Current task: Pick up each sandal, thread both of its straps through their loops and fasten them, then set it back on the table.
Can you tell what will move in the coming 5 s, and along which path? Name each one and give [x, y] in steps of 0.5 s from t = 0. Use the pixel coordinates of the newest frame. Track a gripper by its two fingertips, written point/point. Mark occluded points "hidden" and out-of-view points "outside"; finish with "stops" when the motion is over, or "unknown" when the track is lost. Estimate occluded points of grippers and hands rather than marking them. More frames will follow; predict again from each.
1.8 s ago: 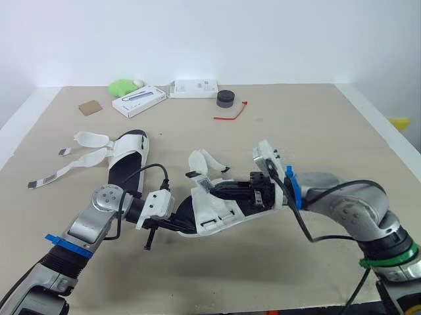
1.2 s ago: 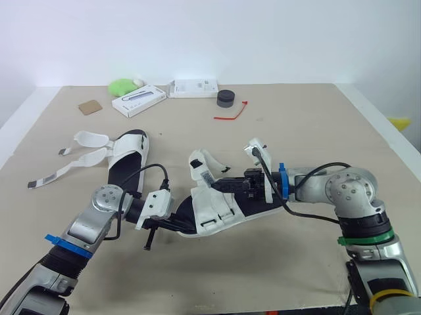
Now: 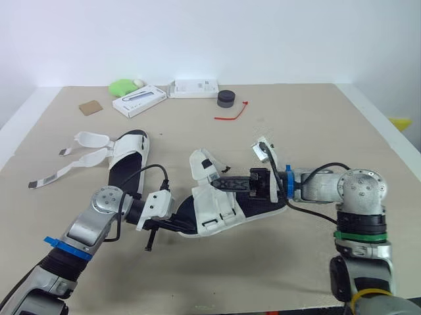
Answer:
left gripper: [197, 231]/[194, 234] [195, 231]/[193, 234] [194, 230]/[192, 233] [193, 229]/[190, 232] [191, 225]/[188, 228] [190, 221]/[188, 225] stops
right gripper: [212, 184]/[210, 183] [206, 150]/[197, 179] [210, 162]/[205, 179] [214, 174]/[212, 179] [212, 171]/[210, 172] [207, 161]/[204, 159] [210, 151]/[207, 148] [205, 152]/[199, 144] [203, 148]/[198, 142] [201, 146]/[199, 144] [196, 180]/[197, 181]

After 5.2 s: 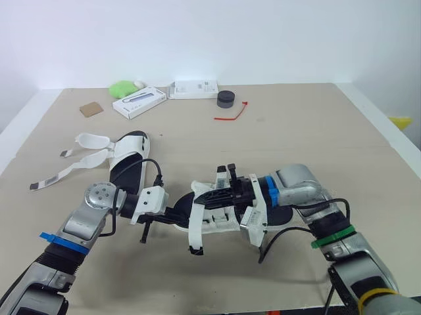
white and black strap sandal: [230, 209] [231, 210] [232, 210] [232, 210] [234, 210] [235, 210] [237, 211] [237, 212] [236, 211] [234, 200] [233, 193]
left gripper: [189, 220]/[187, 224] [189, 221]/[187, 225] [189, 222]/[187, 226] [190, 221]/[188, 225] [193, 220]/[191, 224] [194, 220]/[192, 224] [195, 220]/[194, 224] [196, 220]/[194, 224] [195, 220]/[193, 224] [197, 211]/[195, 215] [196, 205]/[195, 211]
right gripper: [194, 201]/[196, 203] [208, 200]/[215, 224] [219, 203]/[228, 243] [207, 219]/[202, 242] [201, 225]/[193, 236] [198, 226]/[194, 228] [205, 227]/[202, 231] [212, 226]/[209, 232] [220, 234]/[214, 249] [220, 226]/[211, 241] [212, 219]/[203, 227]

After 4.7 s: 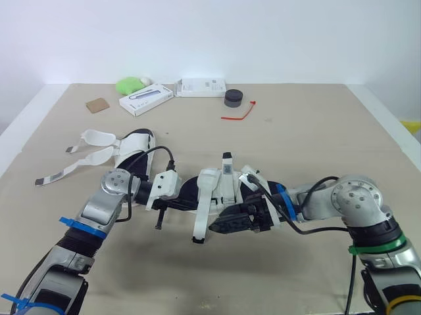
left gripper: [198, 205]/[197, 209] [195, 205]/[194, 212] [193, 197]/[191, 202] [196, 194]/[195, 198] stops
right gripper: [218, 217]/[209, 228] [208, 220]/[199, 227] [203, 221]/[195, 226] [191, 220]/[188, 220] [188, 220]/[184, 220] [192, 210]/[189, 210] [197, 190]/[195, 189] [201, 176]/[199, 176] [203, 175]/[202, 174] stops

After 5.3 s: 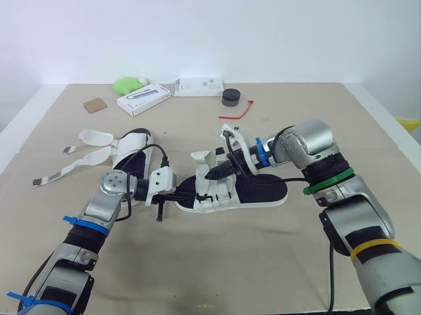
right gripper: [207, 178]/[205, 177] [212, 180]/[210, 179] [210, 178]/[208, 178] [209, 178]/[207, 177] [208, 180]/[207, 179] [208, 181]/[206, 181] [208, 179]/[206, 179] [209, 176]/[207, 176] [209, 176]/[208, 177] [208, 178]/[205, 183] [205, 182]/[201, 189]

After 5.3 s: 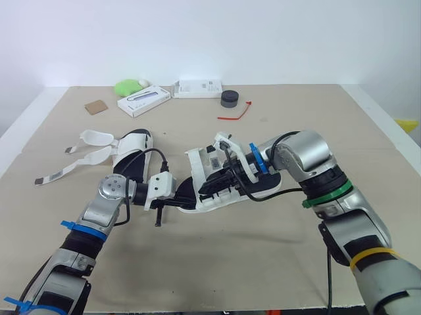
right gripper: [203, 184]/[199, 192] [203, 188]/[201, 189] [201, 190]/[199, 189] [203, 188]/[201, 188] [204, 187]/[202, 188] [205, 188]/[203, 190] [205, 190]/[203, 190] [201, 190]/[200, 190] [203, 191]/[201, 191] stops

